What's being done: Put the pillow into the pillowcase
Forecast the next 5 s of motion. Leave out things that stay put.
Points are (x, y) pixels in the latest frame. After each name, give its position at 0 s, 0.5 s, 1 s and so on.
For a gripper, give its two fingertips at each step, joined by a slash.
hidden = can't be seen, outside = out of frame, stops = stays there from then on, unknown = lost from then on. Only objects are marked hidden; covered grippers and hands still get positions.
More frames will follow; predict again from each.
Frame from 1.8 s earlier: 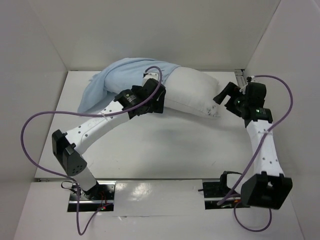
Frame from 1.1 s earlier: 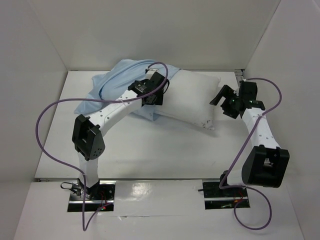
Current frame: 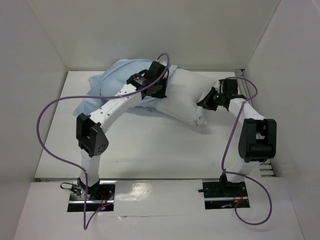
white pillow: (158, 91) (148, 103) (143, 110) (143, 110) (143, 110) (151, 107) (155, 105) (157, 103) (157, 103) (155, 100) (146, 99)
light blue pillowcase: (126, 86) (121, 98) (121, 104) (122, 104) (122, 104) (135, 101) (142, 98) (144, 95) (144, 94) (143, 92) (125, 98)
robot's left gripper: (165, 96)/(165, 96) (177, 118)/(177, 118) (160, 78)/(176, 82) (165, 94)/(177, 98) (167, 96)/(167, 96) (195, 91)/(195, 91) (171, 112)/(184, 116) (146, 138)/(157, 144) (151, 136)/(160, 140) (156, 131)/(156, 131) (175, 106)/(175, 106)
robot's right gripper: (197, 104)/(197, 104) (180, 123)/(180, 123) (175, 132)/(190, 136) (198, 116)/(211, 126) (188, 115)/(199, 124) (183, 106)/(183, 106) (194, 112)/(199, 118) (201, 114)/(213, 122) (194, 126)/(208, 131) (175, 143)/(183, 144) (182, 109)/(182, 109)

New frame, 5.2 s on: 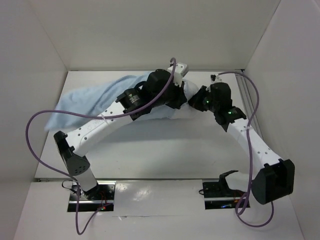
white pillow: (142, 99) (159, 132) (149, 130) (148, 128) (145, 127) (143, 114) (139, 113) (139, 113) (138, 111) (133, 103) (139, 110)
light blue pillowcase: (116, 101) (132, 134) (125, 127) (124, 121) (123, 119) (136, 106) (132, 109) (131, 109) (131, 108) (127, 101) (135, 109)
robot's left gripper: (187, 100)/(187, 100) (183, 85)/(183, 85) (162, 84)/(174, 86) (160, 108)/(173, 112) (167, 119)/(167, 119) (200, 113)/(200, 113) (162, 131)/(171, 135) (150, 160)/(163, 165) (158, 161)/(159, 161) (172, 146)/(172, 146) (204, 109)/(204, 109)
robot's right gripper: (187, 101)/(187, 101) (198, 108)/(198, 108) (195, 106)/(205, 113) (205, 111)/(218, 119) (192, 135)/(196, 137) (188, 113)/(188, 113) (185, 110)/(195, 119) (193, 125)/(205, 131) (182, 144)/(191, 147) (176, 123)/(176, 123) (179, 110)/(179, 110)

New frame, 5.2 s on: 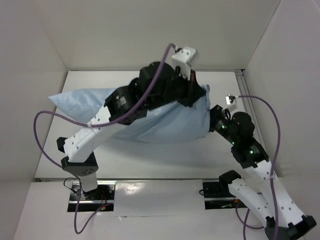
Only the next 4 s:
white pillow: (142, 115) (142, 117) (142, 117) (142, 116) (142, 116) (134, 124) (127, 132) (126, 135) (139, 123)
light blue pillowcase: (140, 115) (141, 116) (141, 117) (141, 116) (141, 116) (132, 123) (127, 132) (126, 135) (139, 123)
robot's left gripper: (205, 91)/(205, 91) (175, 83)/(189, 86) (170, 133)/(186, 141) (171, 152)/(186, 159) (180, 154)/(180, 154) (202, 156)/(202, 156) (186, 145)/(202, 156) (101, 135)/(118, 129) (117, 133)/(128, 131)
robot's right gripper: (190, 115)/(190, 115) (191, 121)/(191, 121) (205, 120)/(211, 126) (196, 140)/(203, 146) (191, 143)/(195, 148) (170, 138)/(170, 138) (196, 121)/(204, 128) (185, 114)/(198, 118) (174, 121)/(174, 121)

